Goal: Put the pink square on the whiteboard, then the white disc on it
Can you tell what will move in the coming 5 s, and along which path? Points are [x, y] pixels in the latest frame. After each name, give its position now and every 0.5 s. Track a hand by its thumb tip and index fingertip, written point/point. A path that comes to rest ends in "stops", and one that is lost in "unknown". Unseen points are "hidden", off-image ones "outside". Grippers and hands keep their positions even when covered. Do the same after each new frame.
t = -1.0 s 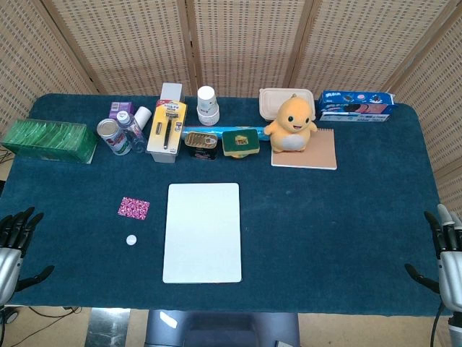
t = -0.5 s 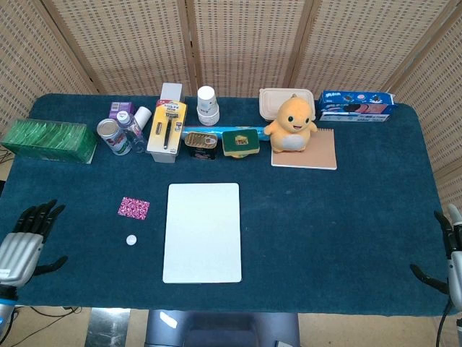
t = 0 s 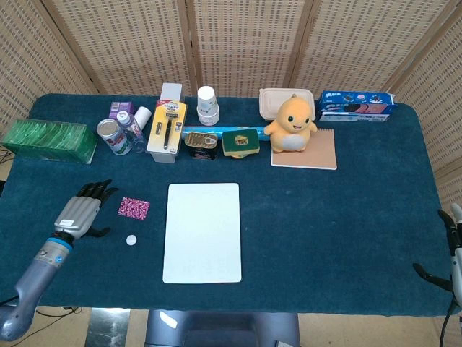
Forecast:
pink patterned card: [134, 208] [134, 208] [134, 208] [134, 208] [134, 207] [136, 204] [171, 208] [201, 225] stops
left robot hand: [109, 229]/[118, 189] [120, 222]/[128, 187] [126, 220]/[133, 189] [128, 219]/[134, 193] [129, 218]/[133, 195] [130, 215]/[135, 192] [162, 219]/[171, 195] [193, 233]/[203, 213] [186, 239]/[205, 199] [153, 241]/[171, 200] [133, 248]/[142, 221]

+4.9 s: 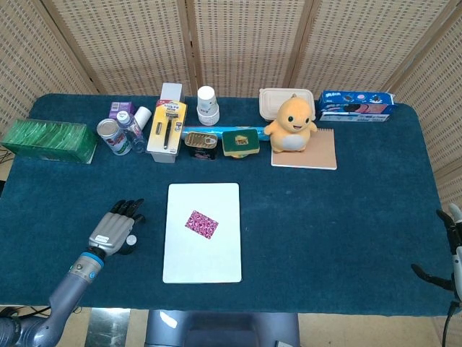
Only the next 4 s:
small white disc: [131, 240] [131, 240] [131, 240] [131, 241] [134, 238] [154, 228] [185, 226] [197, 226] [198, 226]
left robot hand: [134, 247]/[144, 220] [129, 249]/[137, 224] [128, 249]/[134, 228] [128, 247]/[131, 233] [130, 244]/[134, 231] [149, 235]/[154, 221] [181, 232]/[187, 218] [193, 232]/[198, 219] [194, 235]/[208, 196]

